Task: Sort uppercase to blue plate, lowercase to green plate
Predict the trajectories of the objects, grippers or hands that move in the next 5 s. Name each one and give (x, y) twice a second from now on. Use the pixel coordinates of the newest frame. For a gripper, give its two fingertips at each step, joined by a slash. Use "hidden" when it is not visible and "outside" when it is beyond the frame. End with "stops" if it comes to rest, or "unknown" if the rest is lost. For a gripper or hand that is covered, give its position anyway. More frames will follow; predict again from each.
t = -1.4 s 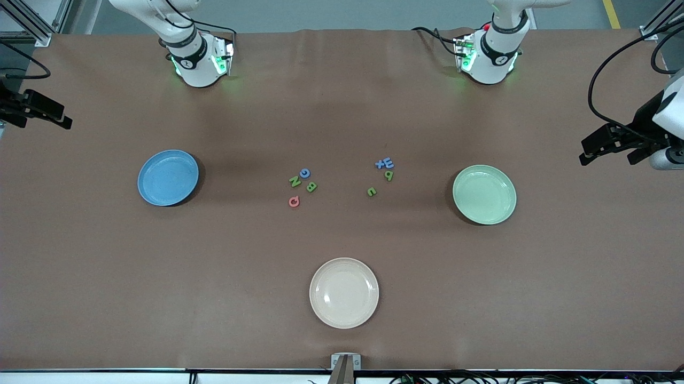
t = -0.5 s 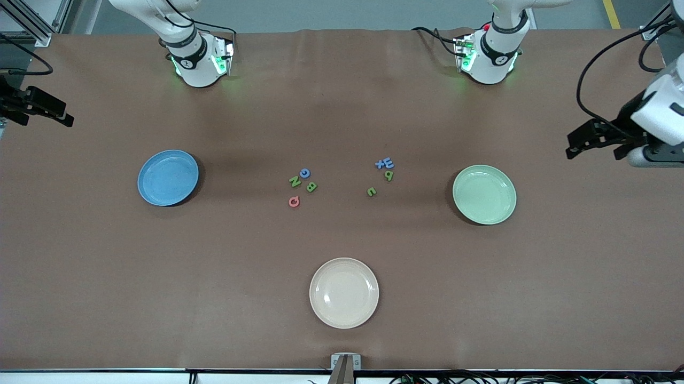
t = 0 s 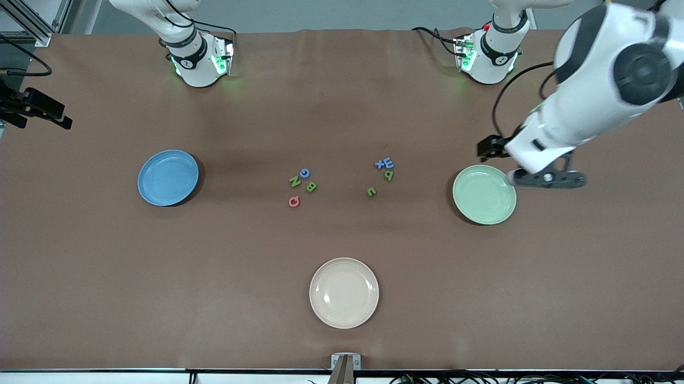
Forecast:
robot's left gripper: (482, 159)/(522, 161) (409, 176)/(443, 176) (360, 194)/(390, 189) (356, 201)/(384, 196) (359, 194)/(381, 191) (363, 192)/(381, 190) (364, 193)/(378, 191) (367, 193)/(375, 192) (375, 196)/(383, 194) (410, 190)/(419, 189) (448, 186)/(457, 185)
robot's right gripper: (28, 125)/(70, 125) (26, 125)/(69, 125) (32, 136)/(74, 137) (74, 178)/(111, 179) (161, 196)/(193, 205) (237, 202)/(263, 215) (270, 198)/(292, 212) (278, 198)/(298, 209) (282, 198)/(300, 208) (287, 200)/(298, 206) (280, 205)/(289, 209)

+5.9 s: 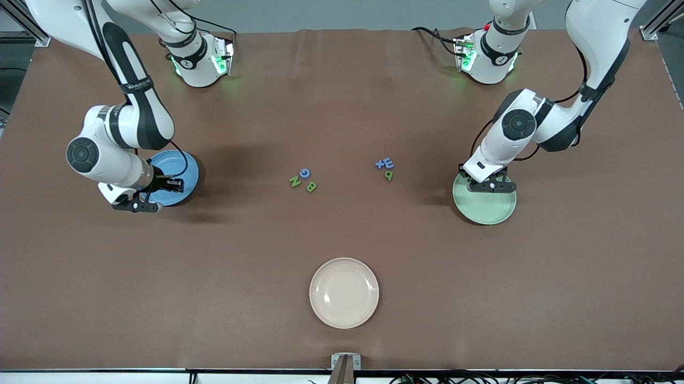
robot's left gripper: (469, 180)/(478, 180) (466, 179)/(481, 180) (451, 183)/(479, 185) (411, 183)/(438, 184) (381, 176)/(408, 176) (378, 175)/(401, 176) (379, 174)/(399, 174) (383, 175)/(397, 175) (386, 176)/(394, 176) (399, 182)/(407, 181) (426, 183)/(435, 183)
robot's right gripper: (170, 189)/(181, 189) (159, 180)/(180, 182) (182, 178)/(209, 184) (230, 174)/(250, 188) (265, 172)/(280, 191) (280, 173)/(293, 193) (285, 174)/(298, 192) (288, 175)/(298, 191) (293, 178)/(299, 188) (284, 176)/(289, 183) (228, 176)/(235, 183)

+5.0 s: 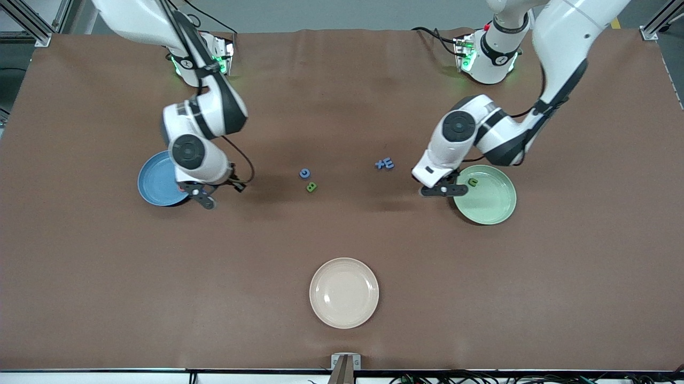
robot's left gripper: (425, 183)/(434, 183) (467, 185)/(476, 185) (485, 185)/(494, 185) (485, 183)/(494, 184) (476, 184)/(502, 185) (450, 186)/(479, 189) (406, 171)/(433, 180) (386, 151)/(404, 170) (384, 148)/(398, 169) (378, 152)/(391, 172) (380, 154)/(392, 173)
robot's right gripper: (230, 176)/(237, 183) (173, 167)/(182, 171) (163, 157)/(182, 166) (176, 160)/(201, 172) (230, 164)/(254, 175) (266, 162)/(287, 175) (290, 162)/(306, 176) (295, 166)/(310, 179) (296, 167)/(309, 179) (299, 170)/(307, 177) (283, 171)/(290, 177)

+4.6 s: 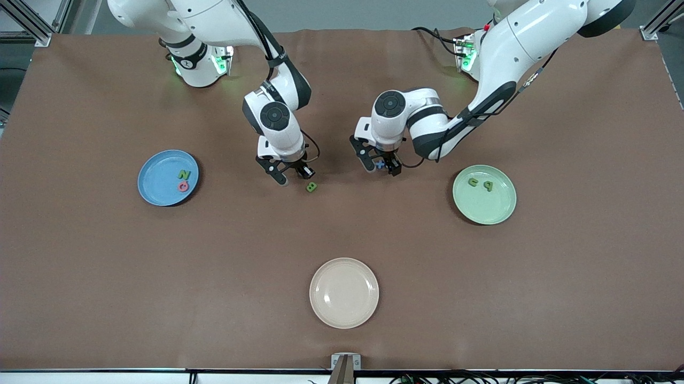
robot's left gripper: (378, 151)/(391, 172) (381, 155)/(393, 174) (383, 159)/(392, 173) (383, 162)/(390, 170) (386, 162)/(393, 170) (410, 163)/(418, 172) (442, 174)/(452, 182) (472, 190)/(483, 197) (469, 198)/(479, 205) (468, 198)/(483, 208) (465, 192)/(489, 210)
robot's right gripper: (300, 170)/(306, 176) (271, 172)/(278, 178) (216, 167)/(225, 172) (172, 169)/(181, 173) (158, 167)/(175, 173) (202, 167)/(227, 179) (255, 184)/(276, 199) (296, 191)/(316, 206) (307, 182)/(327, 198) stops

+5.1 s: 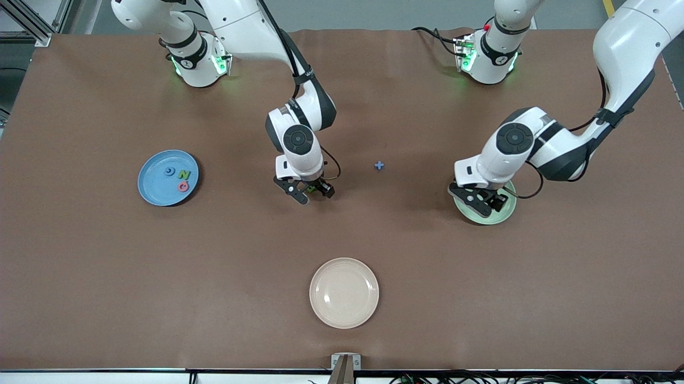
robot's left gripper: (462, 190)/(487, 207) (413, 175)/(441, 185) (380, 173)/(409, 174) (367, 177)/(395, 173) (366, 171)/(390, 168) stops
robot's right gripper: (308, 180)/(325, 193) (304, 183)/(318, 194) (304, 185)/(308, 188) (294, 191)/(294, 191) (293, 191)/(298, 194) (296, 184)/(319, 194) (307, 172)/(332, 179) (302, 177)/(326, 183) (305, 177)/(326, 181) (310, 177)/(321, 179) (310, 178)/(319, 180)

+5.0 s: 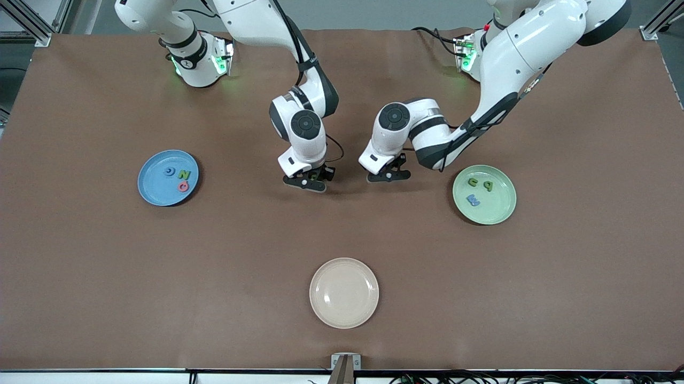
green letter B: hidden (272, 196) (239, 198) (197, 196) (173, 185) stops
robot's left gripper: (372, 171)/(386, 169) (369, 166)/(386, 165) (371, 162)/(386, 161) (373, 162)/(383, 161) (373, 162)/(383, 162) (389, 164)/(399, 163) (434, 178)/(444, 177) (479, 192)/(489, 192) (487, 204)/(497, 203) (482, 205)/(492, 205) (475, 207)/(502, 206)
robot's right gripper: (310, 178)/(319, 179) (267, 192)/(275, 192) (234, 196)/(242, 195) (193, 196)/(201, 195) (162, 176)/(171, 176) (130, 167)/(159, 167) (85, 173)/(124, 171) (66, 183)/(106, 181) (51, 187)/(92, 185) (42, 168)/(83, 165) (30, 164)/(73, 162)

